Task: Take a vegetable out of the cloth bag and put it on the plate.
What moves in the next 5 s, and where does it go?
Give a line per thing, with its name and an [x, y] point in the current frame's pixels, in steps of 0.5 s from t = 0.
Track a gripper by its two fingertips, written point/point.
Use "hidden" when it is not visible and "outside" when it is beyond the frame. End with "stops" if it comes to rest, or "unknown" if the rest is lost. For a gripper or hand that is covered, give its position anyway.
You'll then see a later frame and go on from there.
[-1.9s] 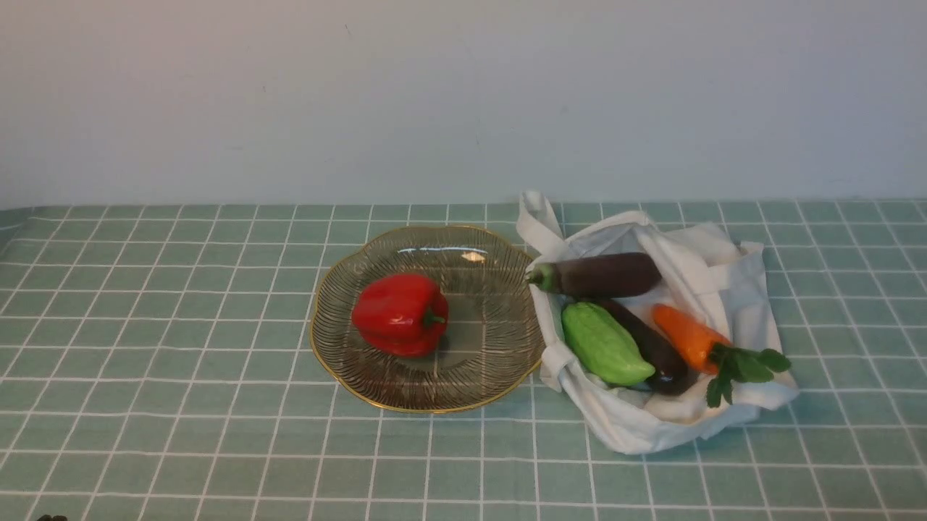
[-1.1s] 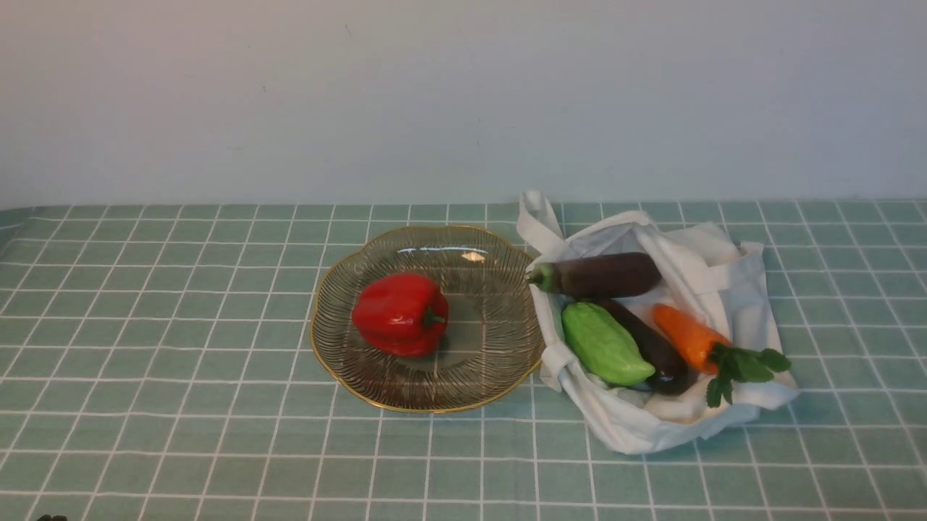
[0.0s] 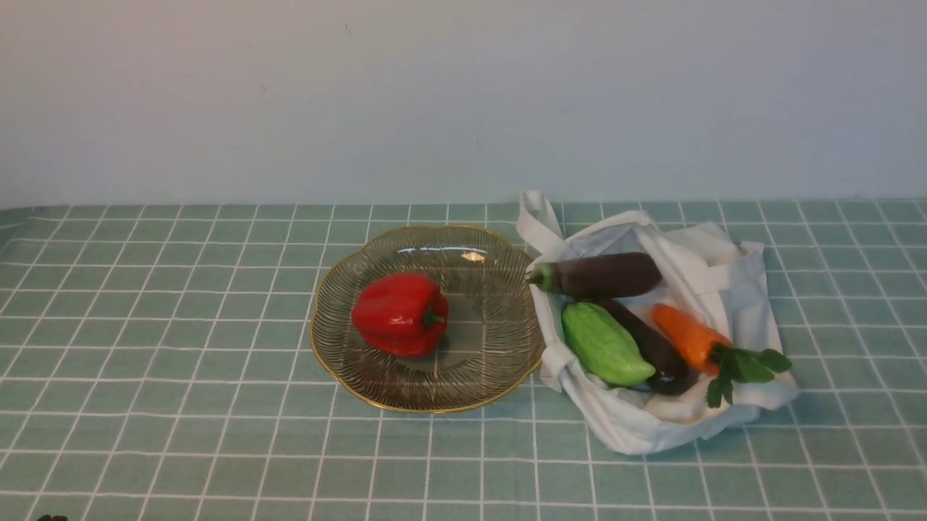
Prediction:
purple eggplant with green stem: [597, 275] [597, 275] [597, 275] [595, 275] [593, 274] [595, 269] [609, 271] [642, 285] [527, 316] [465, 325] [457, 324]
dark eggplant: [642, 344] [642, 344] [642, 344] [642, 344] [641, 342] [639, 334] [636, 325] stops
orange carrot with leaves: [714, 350] [714, 350] [714, 350] [714, 350] [709, 345] [695, 329] [687, 315] stops
robot's right gripper: outside outside [715, 331]/[730, 331] [587, 267]/[641, 283] [573, 241]/[622, 278] [574, 257]/[614, 293] [597, 232]/[627, 248] [620, 269]/[657, 271] [467, 281]/[501, 271] [458, 295]/[528, 271] [541, 87]/[550, 82]

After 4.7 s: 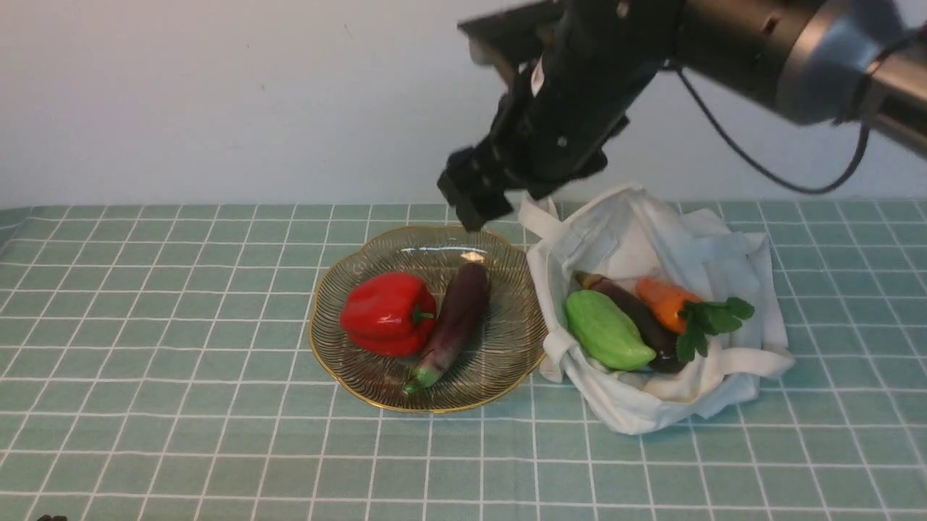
robot's right gripper: [468, 222]/[526, 195] [648, 63]/[648, 62] outside [876, 318]/[876, 318] [880, 308]/[880, 308] [880, 308]/[880, 308] [803, 421]/[803, 421] outside outside stops

